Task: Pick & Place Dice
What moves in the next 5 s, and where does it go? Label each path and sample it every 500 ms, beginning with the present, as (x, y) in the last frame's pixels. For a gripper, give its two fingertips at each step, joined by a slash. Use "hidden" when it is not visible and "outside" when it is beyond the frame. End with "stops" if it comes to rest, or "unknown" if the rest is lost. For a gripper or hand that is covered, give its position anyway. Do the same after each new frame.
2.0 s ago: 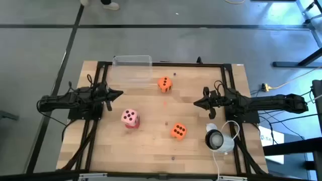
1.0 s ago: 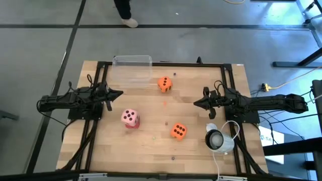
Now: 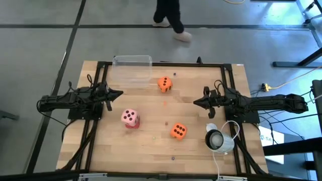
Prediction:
robot's left gripper: (124, 93)/(124, 93) (123, 88)/(123, 88) (123, 87)/(123, 87) (127, 95)/(127, 96) (127, 111)/(127, 113) (127, 126)/(126, 130) (131, 121)/(129, 131) (130, 112)/(129, 122) (131, 116)/(129, 126) stops
robot's right gripper: (193, 103)/(193, 102) (194, 92)/(194, 92) (194, 92)/(194, 92) (193, 96)/(193, 96) (193, 98)/(193, 98) (193, 97)/(193, 97) (193, 98)/(193, 98) stops

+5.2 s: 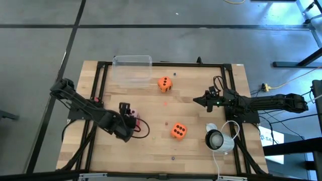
pink die: (130, 117) (130, 117) (131, 116) (132, 116) (132, 116) (132, 117) (132, 118) (134, 106) (134, 86) (135, 67) (141, 67)
robot's left gripper: (131, 114)/(130, 124) (131, 116)/(129, 125) (131, 115)/(130, 124) (130, 118)/(129, 122) (129, 120)/(129, 123) (130, 122)/(130, 125) (132, 123)/(132, 123) (133, 117)/(133, 117) (134, 85)/(134, 85) (138, 63)/(138, 63) (140, 67)/(140, 67)

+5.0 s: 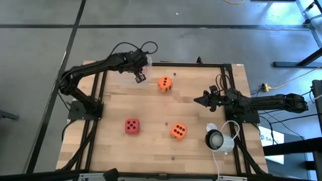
pink die: (141, 67) (141, 72) (142, 74) stops
robot's left gripper: (140, 67)/(140, 67) (142, 71)/(142, 71) (142, 74)/(142, 75) (144, 73)/(145, 75) (142, 71)/(143, 77) (144, 70)/(146, 75) (132, 82)/(134, 87) (133, 84)/(135, 89) (134, 85)/(137, 90) stops
robot's right gripper: (194, 100)/(193, 100) (194, 99)/(194, 99) (194, 99)/(194, 99) (194, 99)/(194, 99) (194, 99)/(194, 99) (191, 97)/(191, 96) (191, 73)/(192, 73) (177, 69)/(180, 68) (171, 71)/(173, 70) (170, 77)/(176, 74) (180, 83)/(182, 78)

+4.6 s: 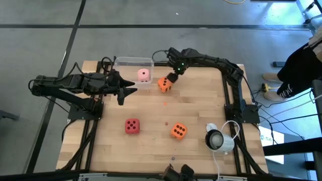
robot's left gripper: (135, 84)/(137, 89) (137, 85)/(139, 90) (143, 79)/(145, 84) (159, 71)/(161, 74) (164, 75)/(165, 79) (165, 84)/(164, 89) (168, 92)/(166, 99) (167, 86)/(166, 94) (164, 116)/(161, 123) (166, 121)/(165, 127) (167, 122)/(166, 128)
robot's right gripper: (172, 80)/(177, 75) (177, 82)/(179, 78) (178, 73)/(179, 72) (187, 77)/(188, 76) (197, 82)/(197, 81) (196, 98)/(197, 97) (195, 102)/(196, 102) (195, 103)/(196, 102) (195, 103)/(196, 103) (195, 105)/(195, 105) (194, 106)/(195, 105)

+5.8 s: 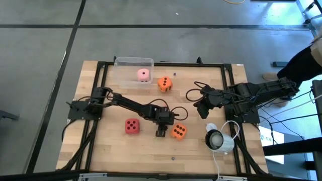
robot's left gripper: (166, 124)/(166, 129) (165, 126)/(165, 127) (168, 124)/(168, 125) (161, 91)/(161, 91) (140, 71)/(140, 71) (131, 70)/(132, 70) (130, 71)/(131, 71) (128, 73)/(130, 74) (127, 73)/(132, 75) (129, 68)/(134, 70) (129, 70)/(134, 72)
robot's right gripper: (194, 106)/(194, 105) (194, 106)/(194, 105) (194, 106)/(194, 105) (193, 105)/(193, 104) (191, 104)/(192, 104) (191, 104)/(192, 104) (190, 104)/(190, 103) (190, 104)/(190, 103) (190, 104)/(190, 103) (190, 101)/(190, 101) (190, 94)/(191, 94)

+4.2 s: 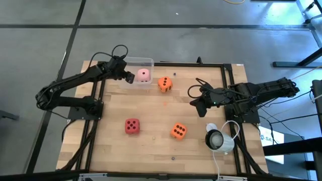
robot's right gripper: (190, 104)/(190, 103) (190, 97)/(191, 97) (195, 91)/(196, 91) (194, 93)/(194, 93) (189, 85)/(189, 85) (178, 76)/(180, 76) (174, 70)/(177, 70) (174, 73)/(178, 72) (177, 71)/(180, 71) (174, 71)/(177, 70) (176, 73)/(179, 71)

